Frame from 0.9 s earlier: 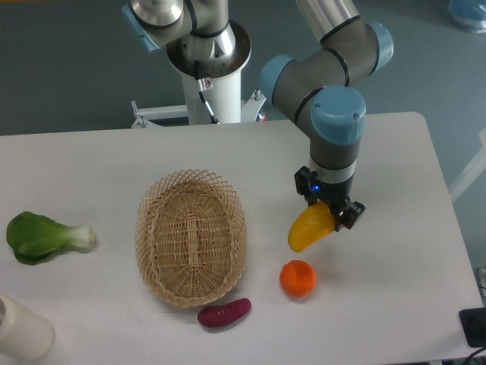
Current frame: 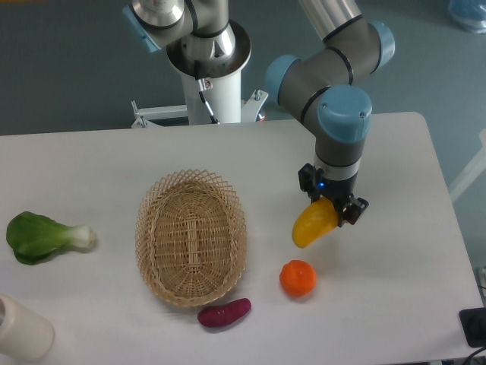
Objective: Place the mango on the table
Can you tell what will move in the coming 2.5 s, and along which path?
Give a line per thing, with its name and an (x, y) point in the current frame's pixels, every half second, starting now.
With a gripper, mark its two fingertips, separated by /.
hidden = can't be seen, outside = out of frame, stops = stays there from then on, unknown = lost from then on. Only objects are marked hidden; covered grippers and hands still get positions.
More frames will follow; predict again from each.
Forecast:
yellow mango: (317, 222) (315, 212) (320, 199) (323, 197) (324, 205) (324, 205)
gripper: (338, 220)/(320, 208) (334, 215)/(318, 203) (340, 201)/(327, 187) (347, 199)/(328, 179) (344, 206)/(318, 181) (362, 213)/(330, 190)

